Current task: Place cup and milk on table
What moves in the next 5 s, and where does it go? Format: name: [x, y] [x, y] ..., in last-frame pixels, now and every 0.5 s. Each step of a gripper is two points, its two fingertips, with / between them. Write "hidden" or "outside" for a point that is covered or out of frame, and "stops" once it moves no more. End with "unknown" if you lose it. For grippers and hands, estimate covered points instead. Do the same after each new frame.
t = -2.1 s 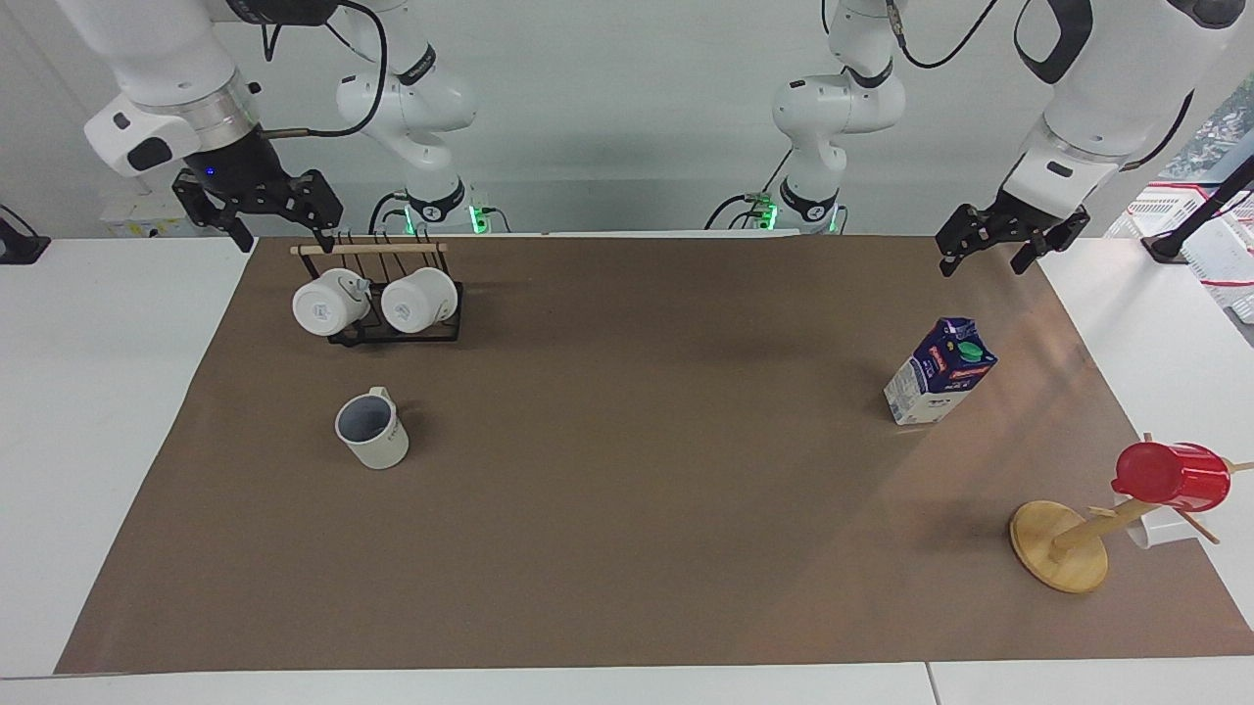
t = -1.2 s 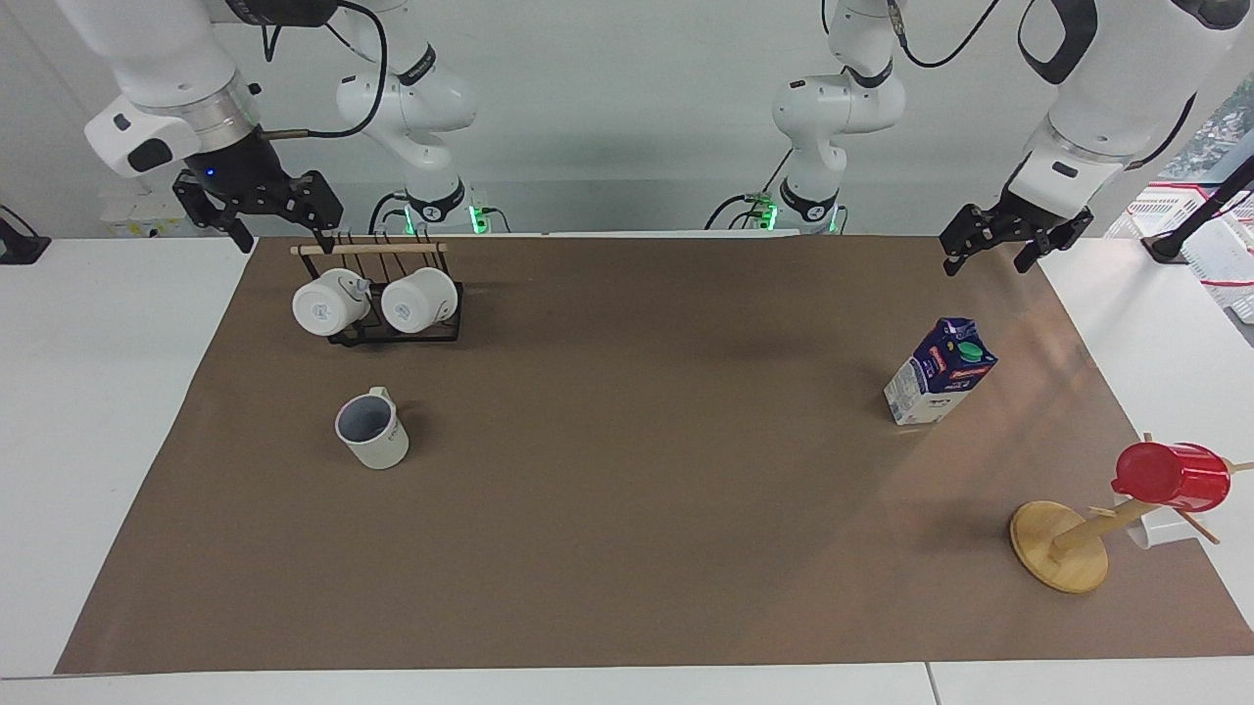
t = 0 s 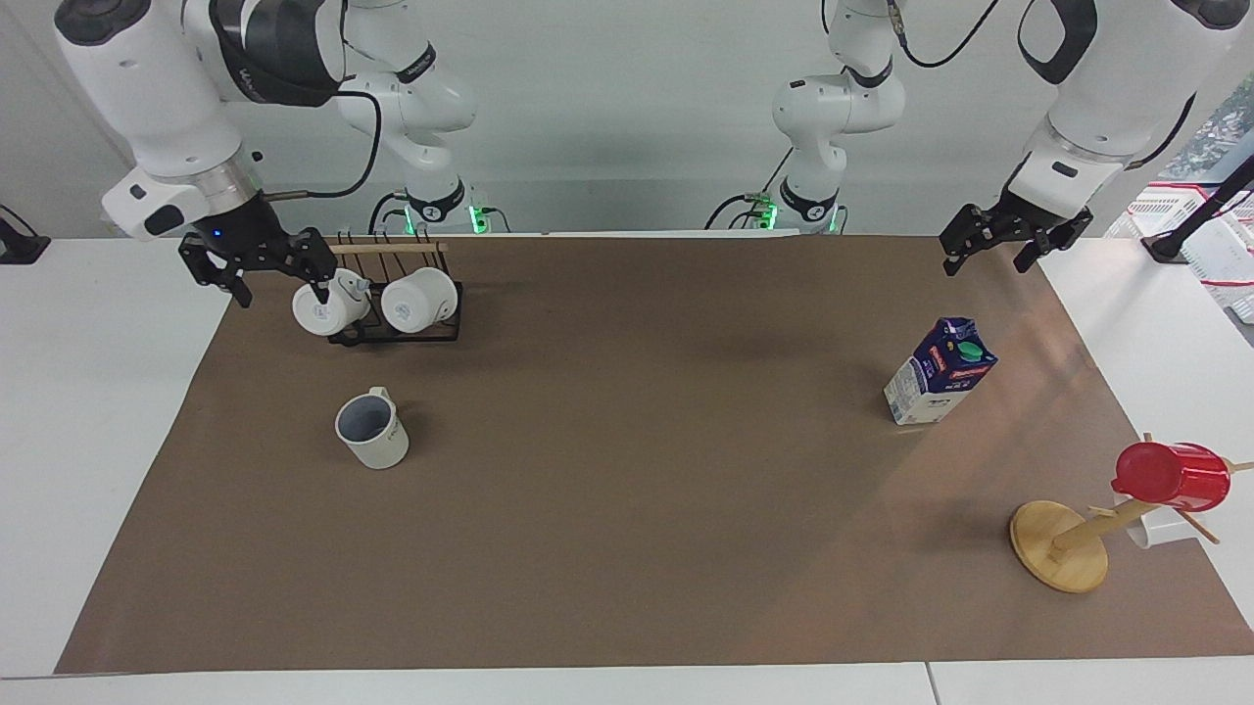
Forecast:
white mug with dark interior: [372, 429] [372, 429] [372, 429] [372, 429] [378, 428] [481, 416] [561, 408] [574, 407] stops
blue and white milk carton: [938, 374] [938, 374] [938, 374] [938, 374] [938, 374] [938, 374] [938, 374] [947, 378] [942, 378] [879, 382] [772, 390]
robot's left gripper: [954, 270]/[1020, 266] [954, 270]/[1020, 266] [953, 270]/[1019, 266] [958, 282]/[1022, 276] [950, 324]/[1009, 317] [941, 350]/[996, 343] [940, 360]/[994, 351] [958, 365]/[980, 360] [971, 352]/[994, 346] [900, 354]/[926, 351] [749, 369]/[775, 364]
robot's right gripper: [250, 303]/[322, 300] [285, 402]/[351, 390] [307, 437]/[368, 424] [324, 442]/[363, 434] [344, 439]/[347, 438] [456, 426]/[458, 425] [545, 410]/[548, 409] [552, 412]/[554, 411] [535, 413]/[568, 406] [416, 366]/[484, 365] [291, 290]/[359, 296]

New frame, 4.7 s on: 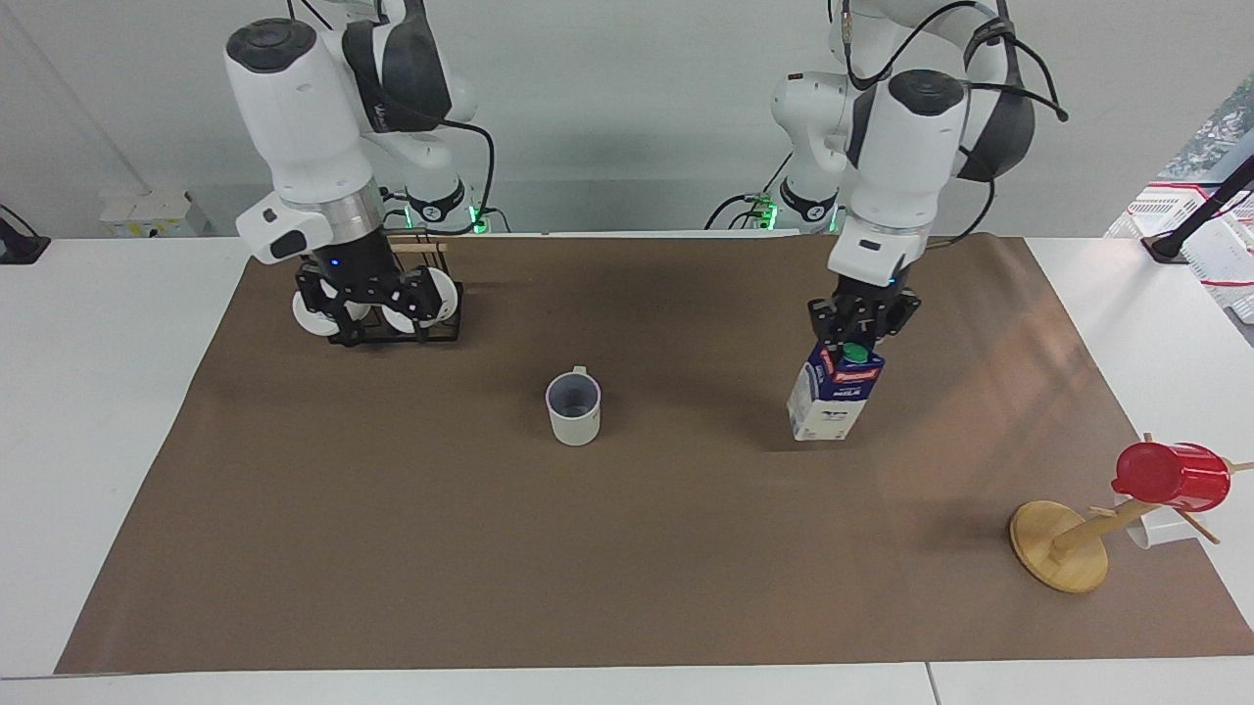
blue and white milk carton: [835, 388] [723, 392] [659, 388] [645, 389] stops
robot's left gripper: [837, 361]/[863, 357] [708, 372]/[734, 366] [638, 365]/[663, 360] [629, 368]/[654, 363] [619, 374]/[665, 363] [655, 347]/[716, 331] [805, 341]/[865, 330] [930, 301]/[995, 294] [961, 277]/[1026, 271] stops
robot's right gripper: [351, 333]/[420, 337] [253, 273]/[321, 281] [218, 233]/[291, 242] [231, 244]/[305, 252] [251, 246]/[327, 249] stops

